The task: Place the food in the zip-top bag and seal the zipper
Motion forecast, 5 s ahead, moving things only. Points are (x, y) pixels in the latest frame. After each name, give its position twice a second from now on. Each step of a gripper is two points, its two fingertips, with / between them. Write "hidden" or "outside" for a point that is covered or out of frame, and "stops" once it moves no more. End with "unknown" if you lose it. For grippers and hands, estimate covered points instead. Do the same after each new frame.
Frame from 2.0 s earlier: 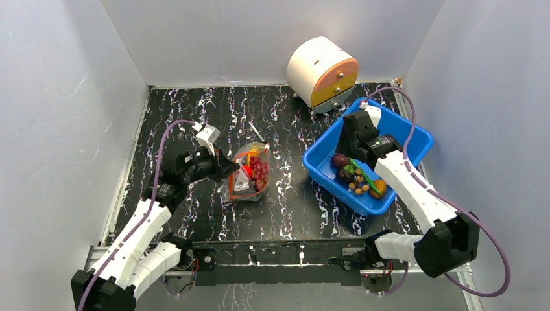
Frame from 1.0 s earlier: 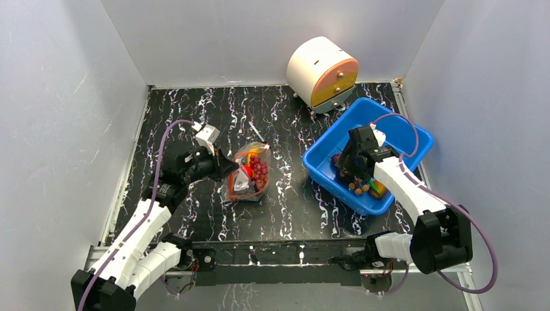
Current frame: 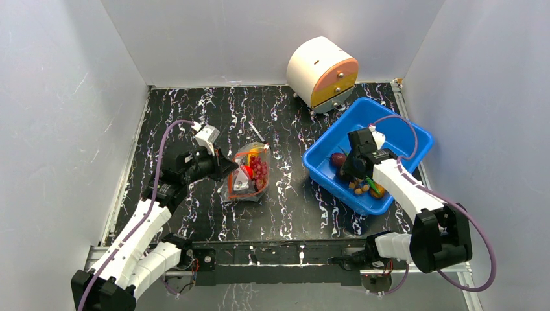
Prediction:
dark mangosteen with green leaves: (345, 175) (345, 174) (345, 173) (345, 171) (345, 170) (345, 167) (345, 164) (345, 158) (316, 151) (281, 157) (253, 176)
robot's right gripper: (347, 170)/(351, 172) (348, 165)/(354, 168) (343, 167)/(354, 171) (350, 163)/(354, 165) (342, 166)/(356, 170) (340, 166)/(356, 170) (341, 165)/(354, 168) (344, 161)/(358, 165) (337, 153)/(351, 157) (298, 151)/(312, 151) (256, 173)/(268, 171)

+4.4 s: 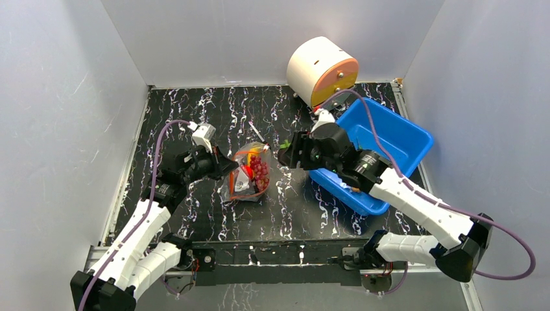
clear zip-top bag with orange zipper: (248, 174) (248, 174) (248, 174) (245, 176) (245, 177) (245, 177) (246, 178) (251, 181) (265, 189) (273, 198) (278, 203)
dark mangosteen with green leaves: (285, 155) (256, 174) (253, 172) (250, 166) (247, 163) (246, 164) (245, 167) (247, 176) (255, 189) (260, 201) (269, 210)
bunch of red grapes: (260, 171) (260, 173) (260, 175) (257, 177) (256, 176) (256, 176) (255, 177) (260, 180) (270, 186) (277, 192) (282, 199)
yellow banana: (252, 157) (252, 157) (252, 157) (248, 155) (248, 154) (248, 155) (250, 156) (254, 161) (261, 170) (266, 178) (261, 188)
bright red fruit: (248, 171) (246, 172) (244, 173) (238, 180) (237, 181) (237, 182) (237, 183) (244, 189) (260, 198) (270, 207) (279, 216)
robot's left gripper: (238, 163)/(238, 163) (239, 161)/(239, 161) (240, 162)/(240, 162) (241, 156)/(241, 156) (240, 155)/(240, 155) (240, 155)/(240, 155) (245, 161)/(246, 162) (242, 163)/(246, 178) (243, 175)/(243, 193) (241, 170)/(243, 188) (249, 176)/(248, 192)
robot's right gripper: (283, 158)/(296, 157) (250, 177)/(263, 175) (251, 172)/(265, 171) (245, 166)/(267, 162) (259, 163)/(267, 162) (266, 164)/(274, 164) (267, 165)/(267, 165) (269, 165)/(269, 165) (273, 165)/(273, 165) (274, 174)/(274, 174) (270, 178)/(270, 178)

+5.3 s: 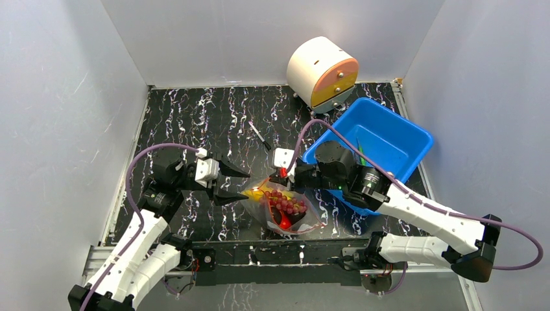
clear zip-top bag with orange zipper: (282, 207) (279, 207) (277, 206) (277, 205) (277, 204) (276, 204) (275, 204) (274, 204) (273, 204) (272, 206) (269, 207)
dark mangosteen with green leaves: (275, 216) (273, 215) (271, 213) (270, 210) (269, 209) (268, 209) (264, 211) (261, 213) (259, 214) (257, 216) (253, 217)
bunch of red grapes: (286, 203) (283, 202) (280, 201) (280, 199) (281, 198) (282, 198) (279, 197) (275, 197) (270, 198) (266, 199) (261, 199)
yellow banana: (257, 194) (255, 195) (252, 195) (251, 194) (251, 194) (250, 195) (247, 200) (245, 203) (244, 205) (243, 206) (240, 207)
bright red fruit: (284, 223) (283, 222) (281, 219) (280, 217) (279, 219) (278, 221) (278, 222) (278, 223) (277, 223) (275, 224) (272, 223)
robot's left gripper: (249, 178)/(248, 195) (252, 179)/(250, 194) (251, 183)/(251, 183) (251, 179)/(251, 179) (250, 178)/(250, 178) (248, 179)/(248, 179) (247, 182)/(247, 182) (246, 182)/(246, 182) (246, 175)/(248, 187) (249, 178)/(250, 192) (249, 183)/(249, 183)
robot's right gripper: (268, 179)/(268, 179) (265, 178)/(265, 178) (262, 181)/(263, 173) (251, 181)/(253, 172) (246, 182)/(247, 176) (247, 175)/(247, 175) (249, 179)/(249, 178) (252, 179)/(252, 179) (258, 181)/(258, 180) (252, 186)/(252, 185) (251, 184)/(251, 183)

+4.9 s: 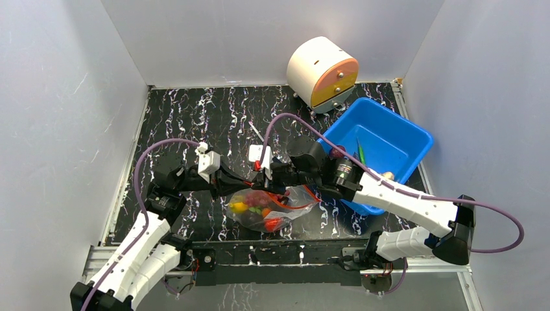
clear zip-top bag with orange zipper: (269, 207) (270, 204) (266, 197) (261, 190) (259, 183) (279, 200) (266, 208) (238, 208) (225, 195) (236, 179) (237, 179)
dark mangosteen with green leaves: (253, 217) (254, 215) (251, 208) (248, 199) (245, 192) (273, 211) (262, 221) (233, 224) (219, 215) (223, 191) (223, 191)
bunch of red grapes: (261, 199) (264, 198) (262, 191) (259, 184) (256, 179) (283, 198) (280, 207) (260, 210) (244, 209) (247, 203) (247, 203)
yellow banana: (240, 207) (241, 204) (239, 196) (235, 186) (233, 179) (261, 203) (250, 215) (222, 219) (207, 214) (214, 195) (214, 195)
bright red fruit: (272, 223) (272, 221) (270, 215) (267, 207) (266, 200) (294, 212) (282, 218) (252, 219) (239, 207) (243, 185) (242, 184)
robot's left gripper: (250, 184)/(250, 184) (248, 179)/(248, 179) (244, 173)/(244, 173) (238, 167)/(238, 167) (224, 154)/(224, 154) (216, 149)/(216, 149) (210, 146)/(210, 146) (178, 126)/(199, 136) (160, 121)/(193, 135) (160, 124)/(194, 138) (169, 129)/(201, 142)
robot's right gripper: (251, 186)/(251, 185) (252, 182)/(252, 181) (264, 180)/(264, 179) (281, 182)/(281, 181) (293, 183)/(293, 182) (304, 178)/(305, 178) (308, 182)/(308, 182) (266, 186)/(266, 185) (237, 173)/(237, 172) (262, 144)/(262, 143) (257, 139)/(263, 133)

